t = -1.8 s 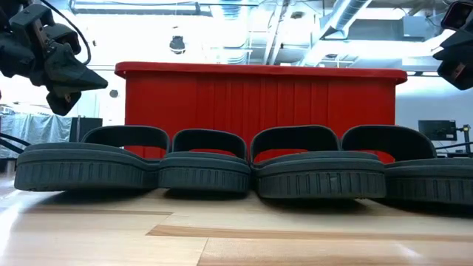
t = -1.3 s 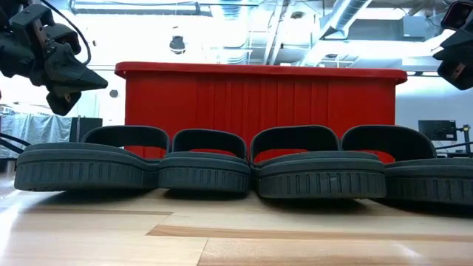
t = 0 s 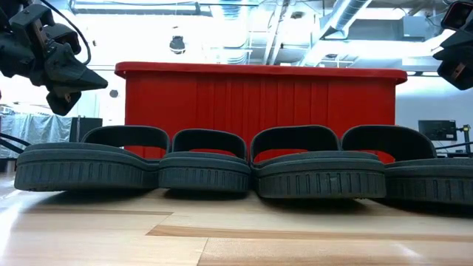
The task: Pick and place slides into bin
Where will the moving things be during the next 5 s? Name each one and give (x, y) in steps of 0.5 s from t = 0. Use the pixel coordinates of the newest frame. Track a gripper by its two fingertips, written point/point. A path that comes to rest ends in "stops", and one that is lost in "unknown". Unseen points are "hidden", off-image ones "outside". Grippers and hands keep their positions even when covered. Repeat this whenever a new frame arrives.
robot's left gripper: (113, 89)/(113, 89) (113, 89)/(113, 89) (113, 89)/(113, 89) (113, 89)/(113, 89) (117, 88)/(117, 88) (92, 47)/(92, 47) (71, 63)/(71, 63) (119, 38)/(115, 36) (134, 47)/(129, 43) (124, 96)/(109, 86) (98, 184)/(70, 188)

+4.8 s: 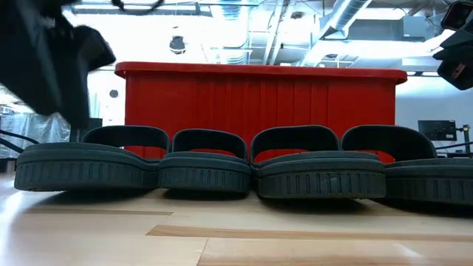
black slide sandal: (93, 160) (92, 168) (91, 168) (87, 158) (84, 114) (90, 62) (159, 11) hidden hidden hidden (222, 26)
robot's left gripper: (110, 139)/(86, 132) (102, 204)/(80, 217) (110, 223)/(102, 236) (102, 210)/(101, 211) (121, 91)/(121, 91) outside outside outside outside outside (212, 47)/(212, 47)

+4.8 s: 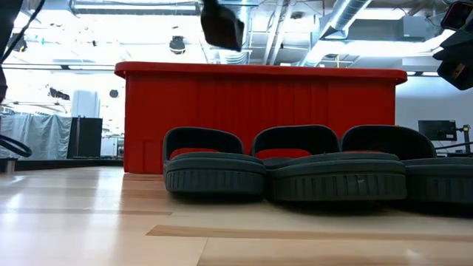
robot's left gripper: (217, 21)/(217, 21) (206, 80)/(206, 80) (195, 109)/(195, 109) (184, 132)/(184, 132) (184, 135)/(183, 135) (181, 135)/(178, 136) (177, 136)/(173, 136) (184, 110)/(181, 111) (187, 58)/(185, 58) (198, 31)/(197, 25) (196, 13)/(193, 1)

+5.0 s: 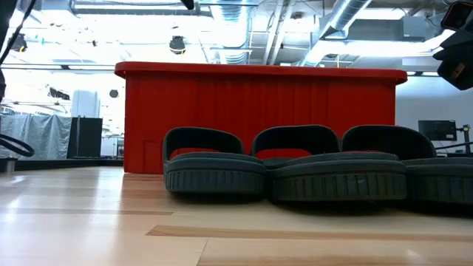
robot's left gripper: (196, 13)/(193, 1) (203, 30)/(201, 11) (202, 42)/(205, 19) (262, 112)/(275, 88) (228, 144)/(233, 145) (229, 143)/(235, 145) (231, 170)/(237, 178) (231, 216)/(237, 237) (235, 213)/(243, 235) (235, 217)/(240, 234) (236, 224)/(236, 225)

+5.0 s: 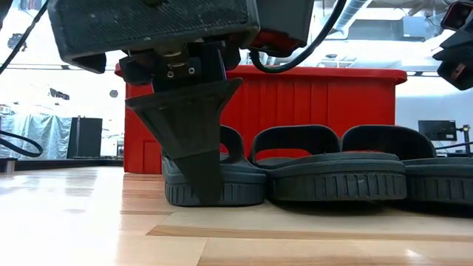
black slide sandal: (212, 168) (212, 168) (211, 162) (196, 109) (194, 49) (213, 25) (224, 5) hidden (231, 24) (227, 54) hidden
robot's left gripper: (236, 224)/(236, 225) (239, 214)/(239, 214) (241, 171)/(241, 172) (221, 82)/(221, 82) outside outside outside outside outside (222, 44)/(222, 44) (218, 93)/(218, 93)

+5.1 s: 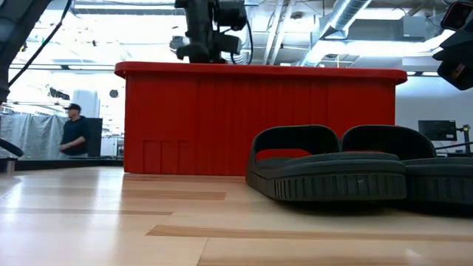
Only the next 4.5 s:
robot's left gripper: (215, 101)/(215, 101) (221, 112)/(221, 112) (225, 111)/(225, 111) (221, 125)/(221, 125) (218, 138)/(218, 138) (220, 137)/(220, 137) (218, 140)/(218, 140) (219, 141)/(219, 141) (223, 140)/(223, 140) (226, 139)/(226, 139)

